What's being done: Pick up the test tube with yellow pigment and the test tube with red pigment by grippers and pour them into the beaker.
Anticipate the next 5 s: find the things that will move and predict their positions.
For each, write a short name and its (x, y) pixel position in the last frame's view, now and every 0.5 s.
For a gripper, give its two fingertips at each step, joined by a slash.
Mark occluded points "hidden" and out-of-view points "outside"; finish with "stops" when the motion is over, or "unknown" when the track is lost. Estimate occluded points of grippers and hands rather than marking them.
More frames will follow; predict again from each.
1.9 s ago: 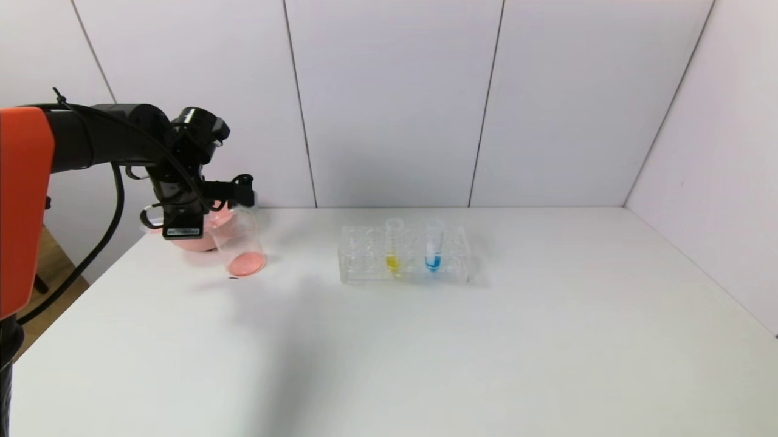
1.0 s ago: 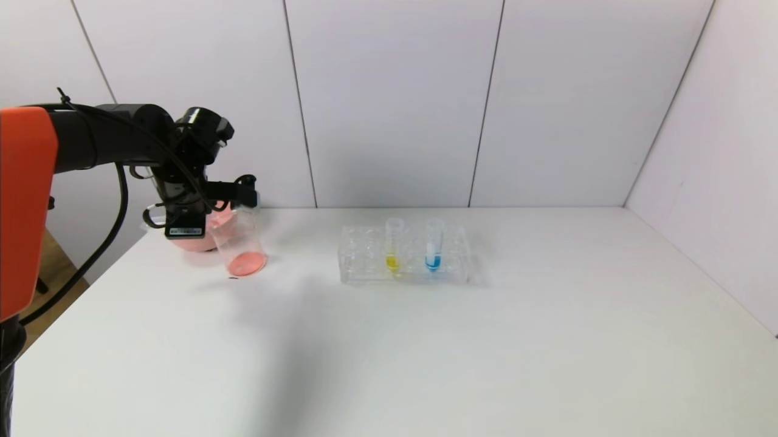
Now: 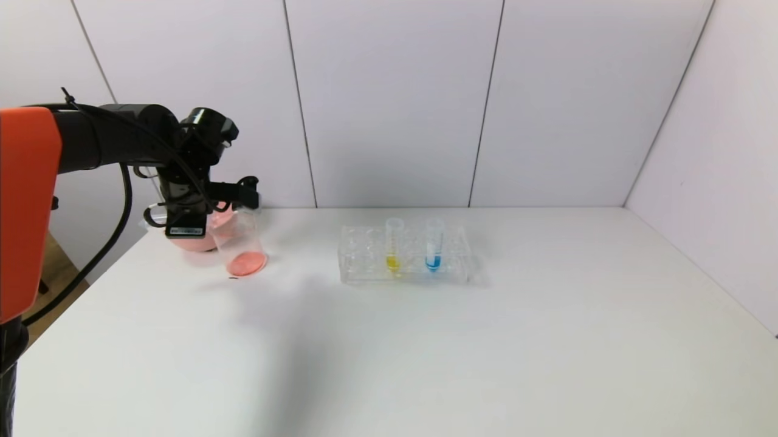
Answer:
test tube with red pigment: (193, 218) (193, 218) (193, 218) (192, 216) (191, 208) (190, 200) (192, 189) (198, 174) (202, 165) (200, 175) (197, 184)
robot's left gripper: (191, 215)/(190, 227) (191, 215)/(190, 226) (191, 215)/(190, 227) (199, 216)/(199, 228) (197, 210)/(199, 222) (197, 196)/(203, 206) (200, 178)/(209, 185) (202, 155)/(213, 157) (198, 146)/(210, 146) (193, 158)/(204, 157) (188, 170)/(199, 169)

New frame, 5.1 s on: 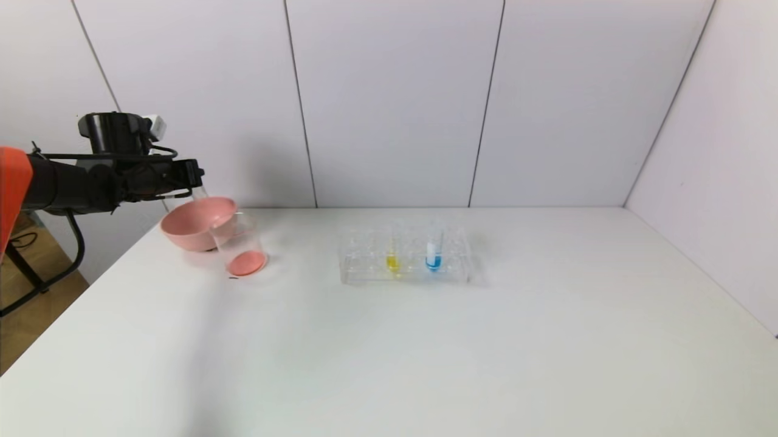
test tube with red pigment: (197, 186) (192, 199) (194, 210) (202, 220) (205, 224) (208, 225) (208, 225) (208, 225) (208, 225) hidden hidden
robot's left gripper: (189, 173)/(200, 172) (189, 191)/(199, 189) (182, 197)/(193, 195) (168, 198)/(204, 192) (161, 189)/(206, 183) (160, 166)/(208, 161) (156, 157)/(209, 154) (177, 174)/(234, 182) (200, 198)/(257, 215) (225, 203)/(281, 224) (271, 222)/(322, 242)

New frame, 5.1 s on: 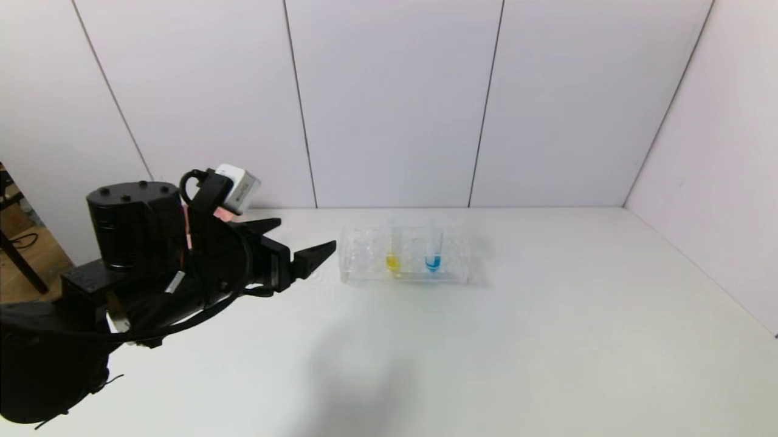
robot's left gripper: (278, 224)/(328, 244) (313, 237)/(359, 255) (334, 239)/(378, 257) (349, 237)/(392, 254) (356, 235)/(397, 251) (359, 229)/(399, 245) (365, 227)/(403, 243) (366, 226)/(405, 242) (369, 226)/(407, 241) (372, 226)/(409, 241) (375, 227)/(409, 241)

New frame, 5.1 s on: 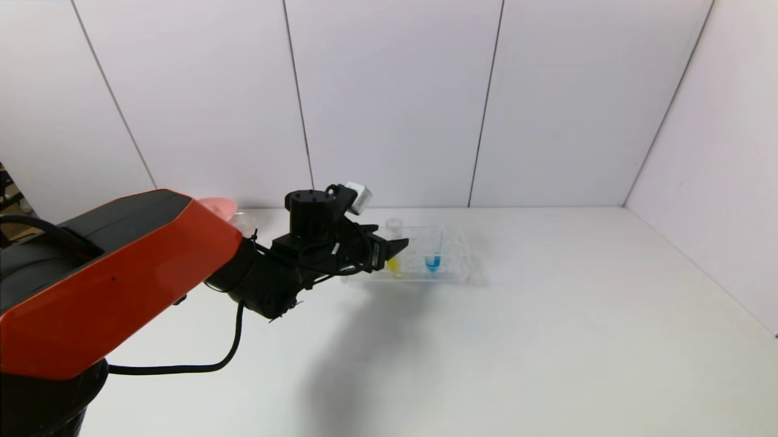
test tube with yellow pigment: (394, 246) (393, 245) (392, 242) (390, 233) (388, 222) (386, 211) (360, 198) (329, 184) (298, 170) (265, 166) (232, 166)
robot's left gripper: (378, 229)/(406, 241) (387, 233)/(396, 237) (387, 232)/(395, 236) (385, 224)/(394, 228) (385, 212)/(393, 216) (382, 201)/(391, 204) (375, 192)/(384, 196) (343, 173)/(352, 176) (294, 159)/(304, 162) (262, 155)/(272, 157) (225, 155)/(236, 157)

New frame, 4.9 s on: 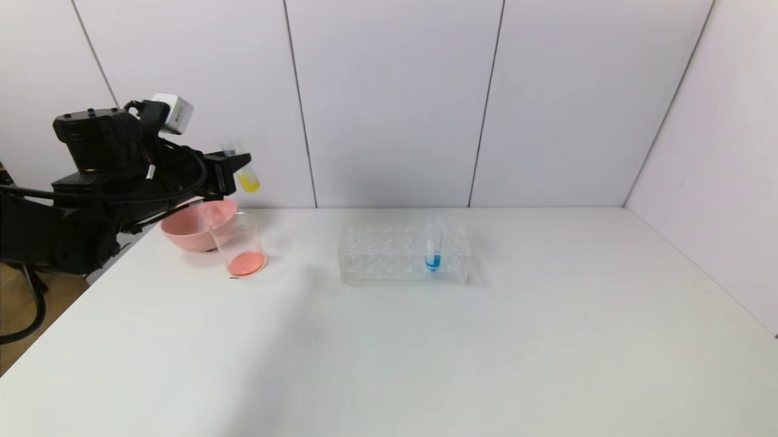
test tube with yellow pigment: (241, 165) (206, 169) (182, 176) (165, 184) (167, 191) (170, 197) (173, 202) (178, 203) (186, 202) (194, 205) (183, 207)
robot's left gripper: (236, 156)/(247, 157) (202, 159)/(213, 161) (168, 169)/(180, 170) (158, 176)/(170, 177) (159, 182)/(171, 184) (166, 188)/(177, 190) (164, 191)/(175, 193) (172, 194)/(183, 197) (181, 189)/(191, 193) (190, 193)/(198, 198) (185, 196)/(191, 203)

